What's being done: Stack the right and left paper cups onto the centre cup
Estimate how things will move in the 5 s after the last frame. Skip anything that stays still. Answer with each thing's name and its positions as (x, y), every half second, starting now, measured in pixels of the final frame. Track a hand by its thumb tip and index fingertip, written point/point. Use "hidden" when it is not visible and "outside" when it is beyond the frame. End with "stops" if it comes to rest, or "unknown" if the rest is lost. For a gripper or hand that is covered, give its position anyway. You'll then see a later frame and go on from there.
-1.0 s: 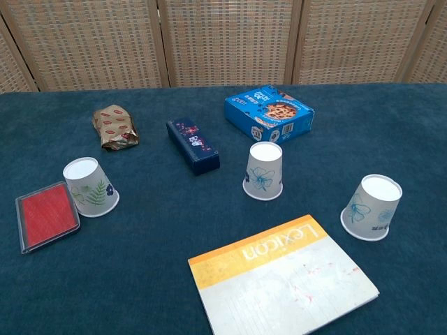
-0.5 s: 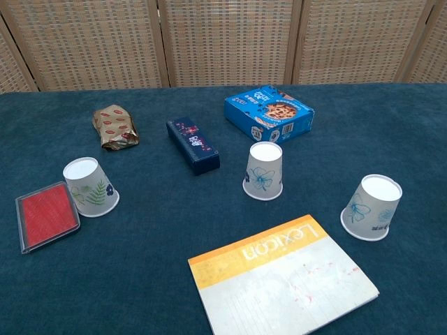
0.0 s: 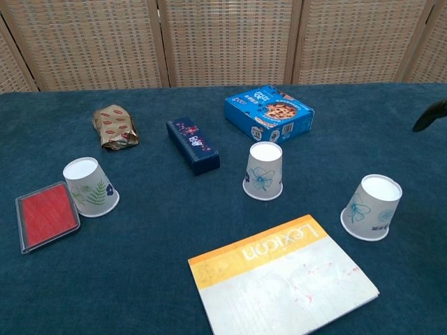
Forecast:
white paper cup with blue flowers: (371, 208) (371, 208) (370, 207) (345, 168) (302, 126) (278, 126) (274, 133) (265, 165) stops
right robot hand: (446, 195)/(414, 130) (409, 215)/(362, 161) (389, 213)/(357, 177) (359, 170)/(336, 142) (312, 126)/(291, 101) (285, 124)/(265, 101) (280, 131)/(261, 110) (289, 135)/(246, 73) (378, 123)/(328, 44) outside outside

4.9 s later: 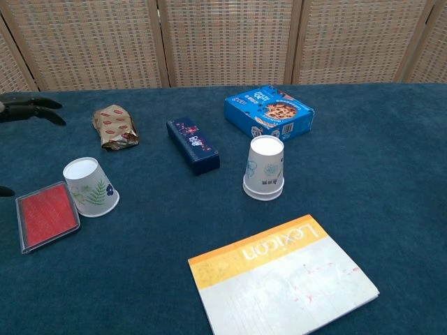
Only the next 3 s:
white paper cup with green leaves: (91, 188) (91, 188) (91, 188) (94, 174) (132, 105) (225, 103) (258, 125)
left robot hand: (13, 193)/(65, 124) (54, 184)/(88, 147) (74, 188)/(102, 157) (78, 173)/(98, 146) (115, 99)/(130, 70) (214, 96)/(232, 68) (254, 120)/(273, 96)

